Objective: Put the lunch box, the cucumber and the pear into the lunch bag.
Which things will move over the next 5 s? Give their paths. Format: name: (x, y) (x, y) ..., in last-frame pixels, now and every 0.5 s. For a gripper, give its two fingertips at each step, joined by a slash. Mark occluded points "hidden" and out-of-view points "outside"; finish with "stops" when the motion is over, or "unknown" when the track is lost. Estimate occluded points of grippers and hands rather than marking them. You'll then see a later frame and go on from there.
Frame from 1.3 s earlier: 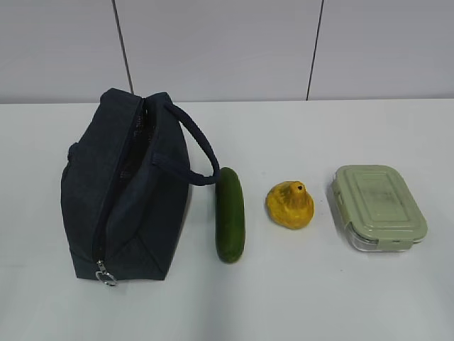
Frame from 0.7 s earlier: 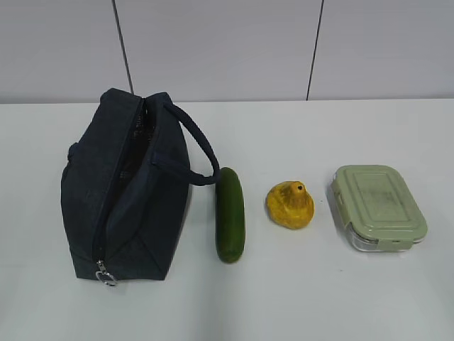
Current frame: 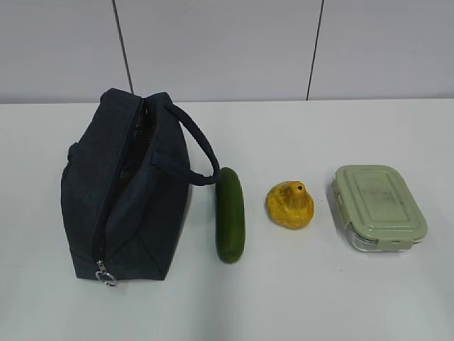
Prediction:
robot's right gripper: outside outside outside outside (402, 130)/(440, 132) (433, 131)/outside (405, 171)/(433, 182) (427, 187)/outside (442, 170)/outside (422, 178)/(441, 189) (413, 184)/(433, 195)

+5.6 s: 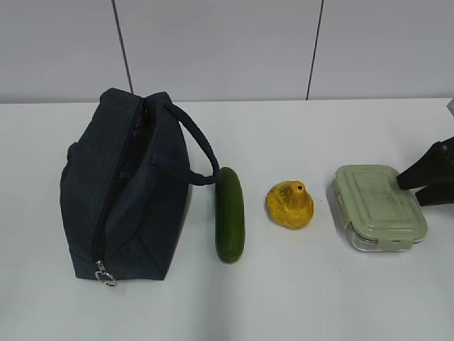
green-lidded lunch box: (379, 207) (379, 207) (379, 207) (379, 207) (377, 207) (376, 207) (369, 208) stops
robot's right gripper: (402, 186)/(420, 199) (397, 190)/(414, 205) (394, 189)/(410, 204) (392, 191)/(408, 206) (386, 189)/(401, 204) (380, 196)/(396, 212) (382, 200)/(394, 212) (382, 200)/(392, 211) stops

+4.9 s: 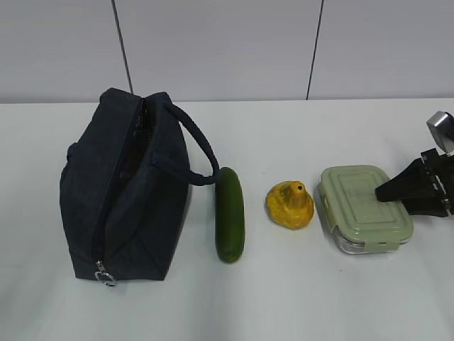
dark blue lunch bag: (129, 186) (129, 186) (129, 187) (130, 187) (132, 186) (139, 183) (139, 183) (139, 182) (141, 181) (144, 177) (156, 175)
green-lidded lunch box: (365, 209) (365, 209) (365, 209) (365, 209) (365, 208) (367, 203) (378, 179) (367, 145) (296, 112) (247, 73) (208, 60)
robot's left gripper: outside (8, 188)/(29, 185) (51, 180)/(71, 177) (75, 191)/(87, 188) (91, 182)/(92, 182) (98, 179)/(98, 179) (98, 179)/(98, 179) (98, 179)/(98, 179) (101, 175)/(101, 175) (105, 166)/(105, 166) (138, 159)/(138, 159)
robot's right gripper: (382, 198)/(391, 209) (382, 198)/(391, 209) (382, 198)/(391, 209) (382, 198)/(391, 209) (382, 197)/(391, 208) (384, 191)/(394, 202) (393, 167)/(405, 178) (385, 132)/(396, 144) (313, 97)/(324, 110) (267, 55)/(277, 72) (221, 44)/(234, 61)

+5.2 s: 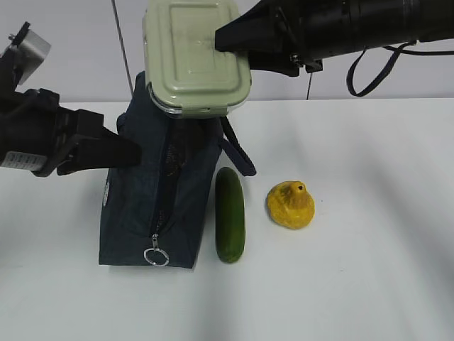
dark blue lunch bag: (160, 175) (163, 179) (160, 182) (159, 181) (162, 176) (160, 175) (157, 177) (156, 177) (156, 176) (152, 176) (150, 176)
green-lidded lunch box: (196, 57) (205, 90) (228, 147) (225, 160) (205, 150) (193, 150) (185, 157) (176, 167) (167, 177) (160, 182) (158, 182)
robot's left gripper: (138, 157)/(138, 157) (138, 157)/(139, 156) (139, 156)/(139, 156) (139, 156)/(139, 155) (141, 150)/(141, 150) (137, 150)/(137, 150) (138, 173)/(138, 172) (140, 176)/(140, 176) (132, 173)/(132, 173) (107, 159)/(107, 159) (109, 160)/(110, 160)
robot's right gripper: (220, 41)/(234, 57) (224, 77)/(239, 87) (241, 129)/(256, 132) (241, 144)/(256, 146) (213, 130)/(232, 132) (191, 147)/(210, 150) (188, 141)/(208, 144) (184, 149)/(204, 151) (181, 140)/(209, 138) (241, 130)/(264, 117) (282, 169)/(306, 154)

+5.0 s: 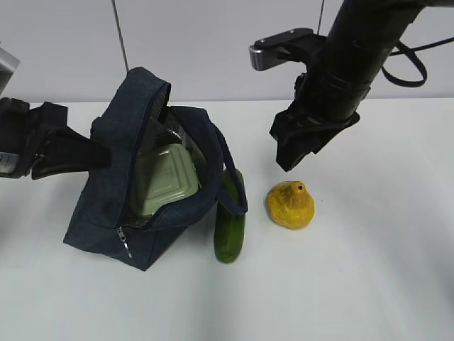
dark blue lunch bag: (150, 176) (150, 176) (150, 176) (150, 176) (150, 176) (150, 176) (150, 176) (150, 176) (146, 177) (141, 178) (133, 181)
green-lidded lunch box: (158, 182) (158, 182) (158, 182) (158, 182) (158, 182) (158, 182) (158, 182) (158, 182) (155, 182) (152, 183) (141, 184)
yellow pear: (290, 205) (290, 205) (290, 205) (291, 200) (292, 194) (275, 144) (200, 87) (178, 140) (170, 147) (162, 152) (151, 155)
robot's left gripper: (109, 160)/(109, 160) (109, 161)/(109, 161) (109, 161)/(109, 161) (109, 161)/(109, 161) (109, 161)/(109, 161) (109, 161)/(109, 161) (109, 161)/(109, 161) (109, 161)/(109, 161) (108, 161)/(108, 161) (100, 165)/(100, 165) (85, 180)/(85, 180)
robot's right gripper: (282, 164)/(306, 149) (280, 194)/(303, 179) (281, 201)/(304, 187) (283, 196)/(300, 186) (287, 189)/(299, 181) (270, 129)/(284, 123) (202, 62)/(217, 62) (176, 112)/(195, 110) (183, 86)/(211, 80) (232, 97)/(261, 87) (231, 136)/(259, 127)

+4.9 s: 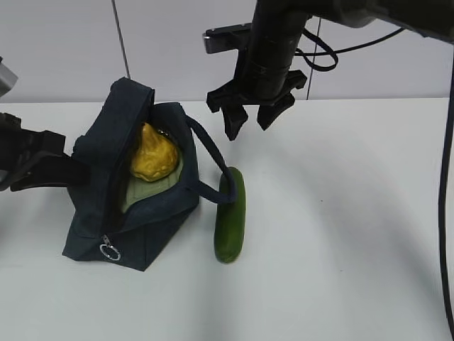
dark blue lunch bag: (134, 180) (127, 183) (125, 183) (124, 183) (124, 183) (125, 183) stops
green-lidded lunch box: (144, 183) (128, 185) stops
yellow pear: (152, 154) (144, 156) stops
green cucumber: (230, 215) (230, 215) (230, 215) (232, 214) (236, 203) (228, 160) (220, 116) (181, 119) (128, 144) (133, 141) (138, 138)
robot's left gripper: (88, 178)/(88, 178) (76, 185)/(76, 185) (68, 190)/(68, 190) (68, 190)/(68, 190) (70, 190)/(70, 190) (72, 193)/(72, 193) (72, 193)/(72, 193) (72, 193)/(72, 193) (72, 194)/(72, 194) (75, 196)/(75, 196) (80, 180)/(80, 180)
robot's right gripper: (231, 134)/(259, 125) (222, 156)/(252, 152) (217, 176)/(246, 174) (218, 191)/(248, 190) (221, 195)/(243, 194) (234, 140)/(256, 136) (216, 65)/(242, 66) (124, 68)/(156, 73) (104, 103)/(133, 106) (120, 95)/(146, 94) (104, 106)/(131, 104)

